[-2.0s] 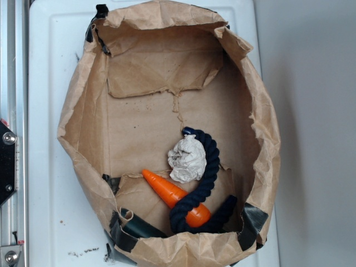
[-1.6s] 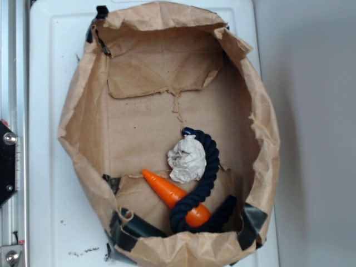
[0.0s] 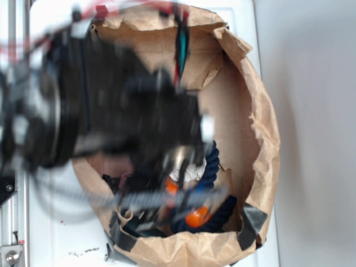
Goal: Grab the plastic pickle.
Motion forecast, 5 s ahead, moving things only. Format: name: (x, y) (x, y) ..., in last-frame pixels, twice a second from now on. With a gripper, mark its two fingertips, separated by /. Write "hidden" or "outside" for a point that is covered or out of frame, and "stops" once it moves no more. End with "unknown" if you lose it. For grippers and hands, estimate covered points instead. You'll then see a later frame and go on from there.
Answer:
orange plastic carrot: (180, 200) (181, 200) (188, 197) (200, 193) (209, 185) (207, 186) (205, 186) (205, 186) (201, 184) stops
navy blue rope: (202, 190) (205, 190) (206, 190) hidden hidden (223, 188) (219, 186) stops
black robot gripper: (139, 159)/(148, 128) (156, 183)/(164, 152) (171, 197)/(178, 165) (183, 196)/(189, 163) (218, 175)/(225, 144) (180, 174)/(188, 142) (155, 184)/(164, 150) (164, 181)/(171, 148) (184, 163)/(189, 130) (193, 154)/(197, 122) (159, 187)/(169, 155)

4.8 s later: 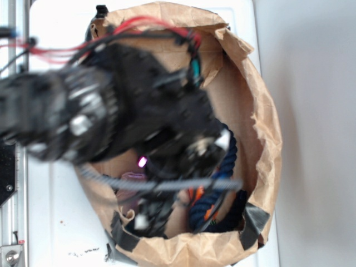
dark green plastic pickle: (144, 232) hidden (148, 231) hidden hidden hidden (152, 233) stops
black robot gripper: (160, 175)/(171, 143) (156, 205)/(165, 172) (157, 217)/(164, 185) (154, 223)/(160, 192) (151, 230)/(157, 199) (155, 232)/(160, 201) (187, 216)/(194, 185) (206, 201)/(213, 168) (174, 193)/(183, 160) (157, 196)/(166, 163) (156, 216)/(164, 184)

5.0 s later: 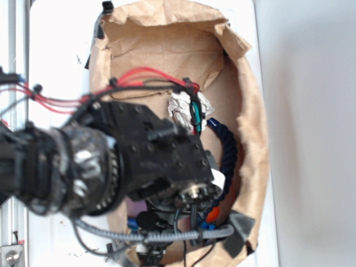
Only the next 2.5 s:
dark green plastic pickle: (152, 231) (152, 231) hidden hidden hidden (160, 202)
black robot gripper: (156, 216)/(164, 184) (157, 219)/(164, 187) (154, 226)/(160, 195) (147, 238)/(153, 210) (137, 233)/(142, 211) (153, 216)/(159, 197)

